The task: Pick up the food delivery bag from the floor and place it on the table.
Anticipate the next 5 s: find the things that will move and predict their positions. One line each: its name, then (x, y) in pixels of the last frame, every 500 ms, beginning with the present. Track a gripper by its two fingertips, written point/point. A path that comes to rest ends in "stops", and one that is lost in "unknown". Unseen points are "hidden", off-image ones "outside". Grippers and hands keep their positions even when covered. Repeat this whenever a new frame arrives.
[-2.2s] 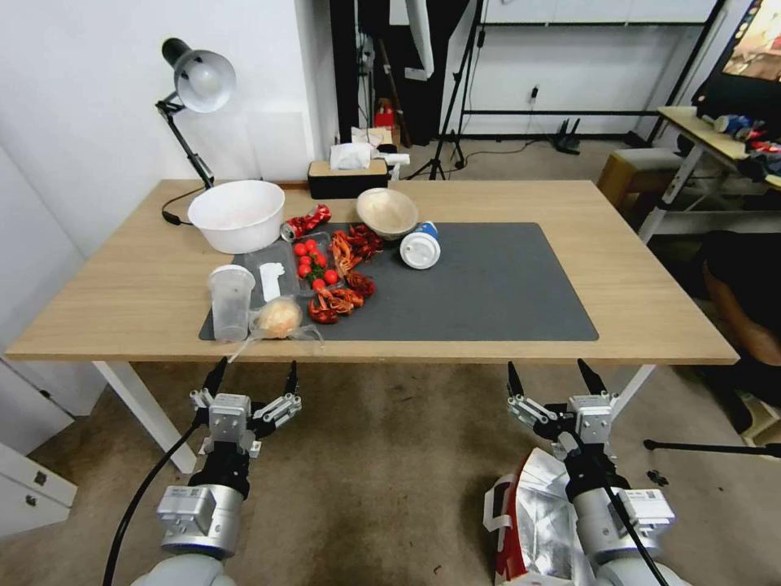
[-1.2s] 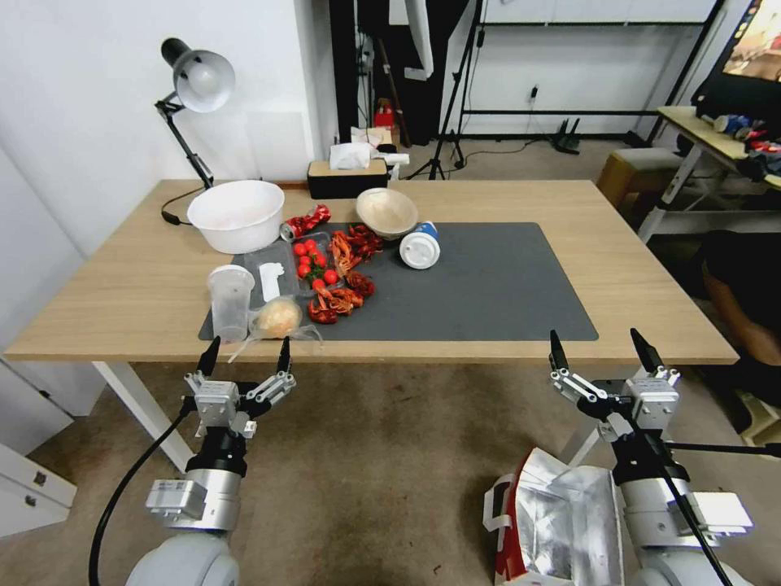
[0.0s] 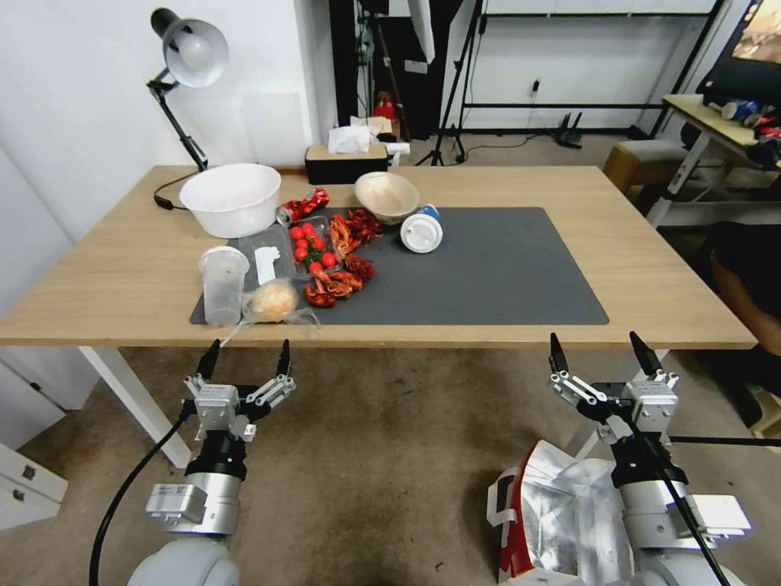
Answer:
red and white delivery bag: (565, 521) (567, 518) (569, 515) (571, 513) (574, 510) (576, 507) (578, 504) (582, 501) (585, 499) (590, 498) (595, 496)

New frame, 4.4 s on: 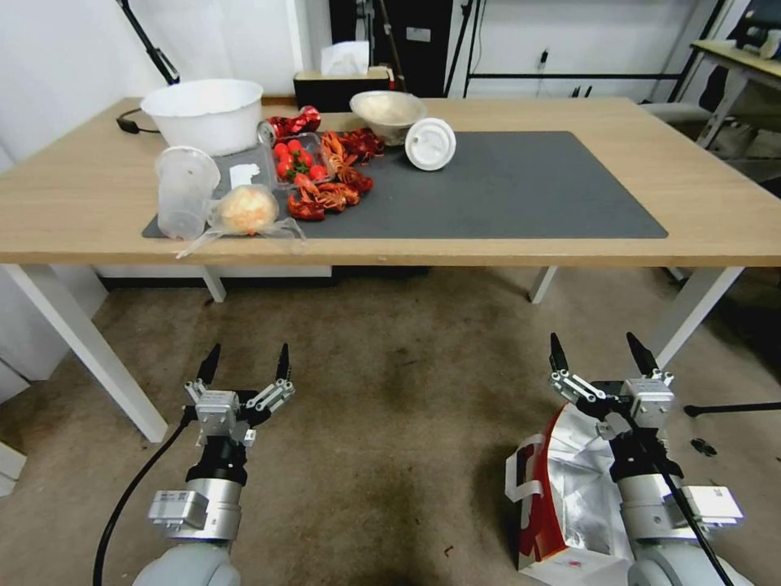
red and white delivery bag: (589, 498) (594, 497) (600, 494) (608, 493) (616, 492) (624, 491) (633, 489) stops
robot's left gripper: (222, 345)/(287, 345) (224, 345)/(289, 345) (223, 345)/(289, 346) (222, 346)/(288, 346) (222, 345)/(288, 345) (224, 348)/(289, 348) (226, 348)/(290, 348) (222, 344)/(288, 345) (228, 348)/(293, 350) (235, 354)/(298, 357) (235, 359)/(298, 362)
robot's right gripper: (629, 335)/(555, 335) (631, 333)/(557, 334) (634, 331)/(558, 332) (635, 329)/(559, 331) (634, 331)/(558, 332) (631, 334)/(556, 335) (630, 332)/(556, 333) (643, 330)/(568, 331) (725, 355)/(642, 351) (773, 375)/(687, 371) (758, 392)/(681, 389)

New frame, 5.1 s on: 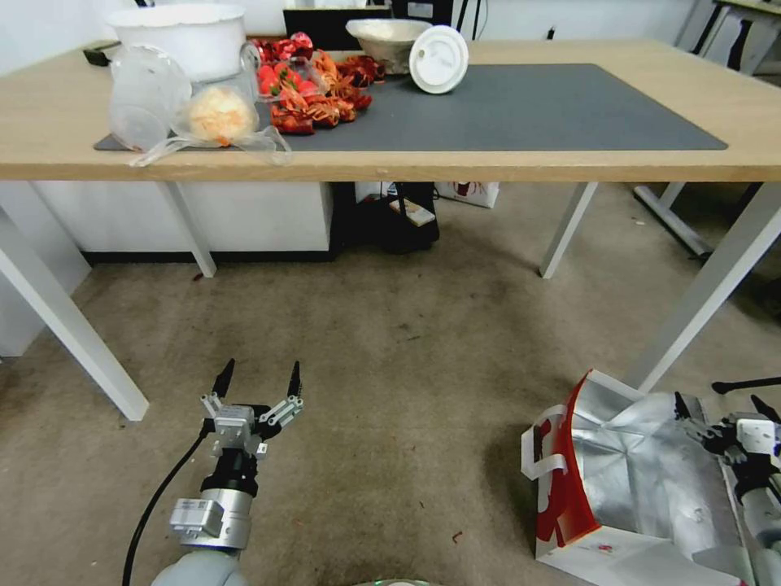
red and white delivery bag: (636, 487) (636, 487) (635, 487) (628, 483) (611, 469) (583, 436) (570, 435) (556, 435) (546, 442) (541, 452) (544, 465)
robot's left gripper: (236, 360)/(298, 362) (234, 360)/(296, 362) (230, 358)/(292, 360) (228, 359)/(290, 360) (223, 359)/(285, 359) (217, 356)/(279, 354) (219, 353)/(279, 352) (214, 345)/(274, 344) stops
robot's right gripper: (754, 397)/(679, 393) (727, 409)/(670, 406) (697, 416)/(678, 414) (679, 413)/(679, 413) (653, 373)/(653, 373) (623, 334)/(622, 334) (586, 298)/(586, 298) (566, 285)/(565, 286) (557, 293)/(556, 293) (549, 300)/(549, 300) (551, 319)/(550, 319)

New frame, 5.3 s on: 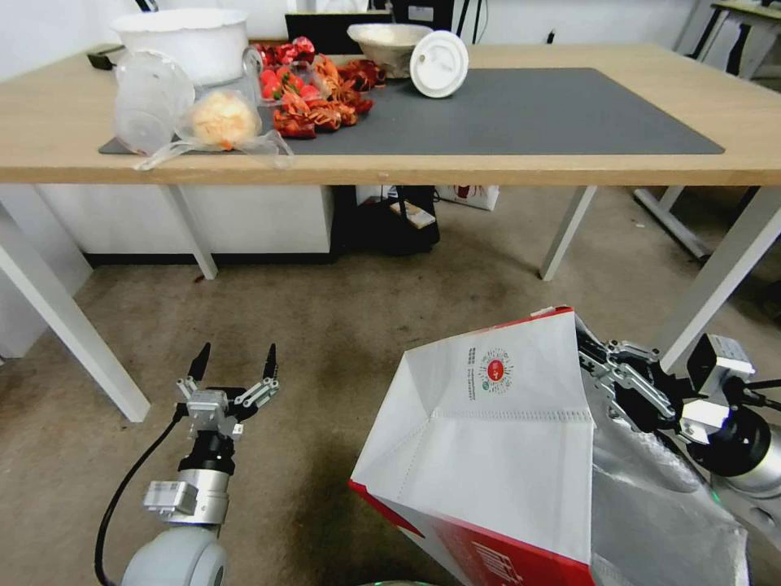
robot's left gripper: (212, 344)/(274, 345) (215, 346)/(278, 348) (217, 347)/(280, 351) (220, 349)/(284, 354) stops

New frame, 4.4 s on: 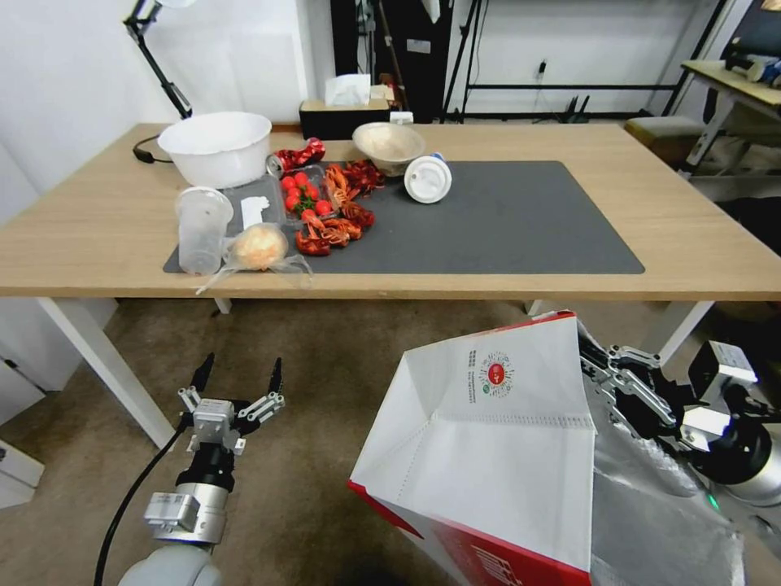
red and white delivery bag: (547, 477) (547, 476) (548, 475) (547, 476) (545, 480) (544, 481) (544, 481) (544, 481) (551, 439) (558, 387) (566, 334)
robot's left gripper: (216, 354)/(280, 359) (219, 355)/(283, 359) (219, 354)/(283, 359) (219, 354)/(283, 358) (218, 354)/(283, 359) (218, 353)/(283, 358) (220, 352)/(284, 357) (222, 349)/(287, 355) (219, 349)/(284, 355) (230, 350)/(294, 358) (238, 354)/(302, 362)
robot's right gripper: (551, 333)/(551, 333) (552, 331)/(552, 332) (553, 331)/(553, 331) (553, 330)/(553, 331) (550, 335)/(549, 336) (549, 335)/(549, 336) (549, 335)/(549, 336) (549, 336)/(549, 336) (557, 318)/(557, 318) (590, 228)/(590, 228) (646, 134)/(646, 134)

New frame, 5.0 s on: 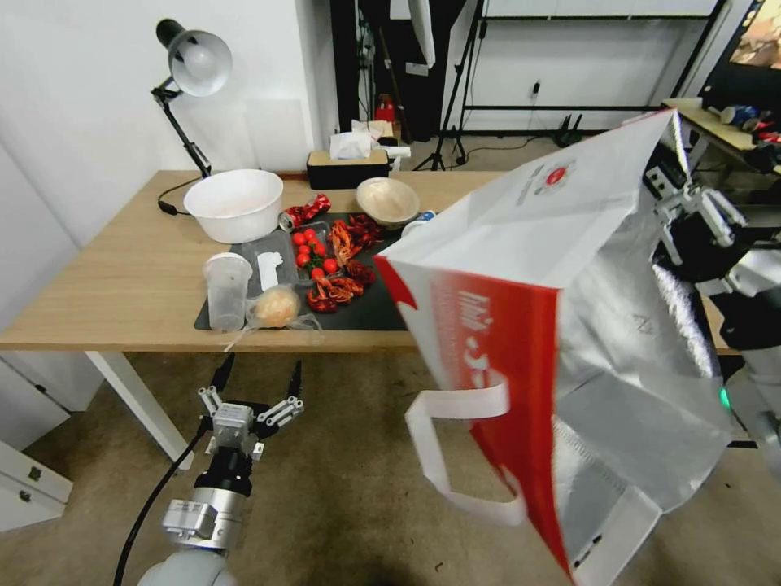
red and white delivery bag: (566, 334) (573, 297) (580, 259) (574, 242) (567, 224) (543, 210) (530, 205) stops
robot's right gripper: (646, 134)/(646, 134) (686, 93)/(685, 93) (683, 108)/(683, 108) (669, 122)/(668, 122) (671, 118)/(671, 118) (672, 124)/(656, 109) (673, 145)/(639, 118) (674, 176)/(626, 163) (637, 242)/(581, 238) (608, 312)/(550, 312) (588, 365)/(532, 364)

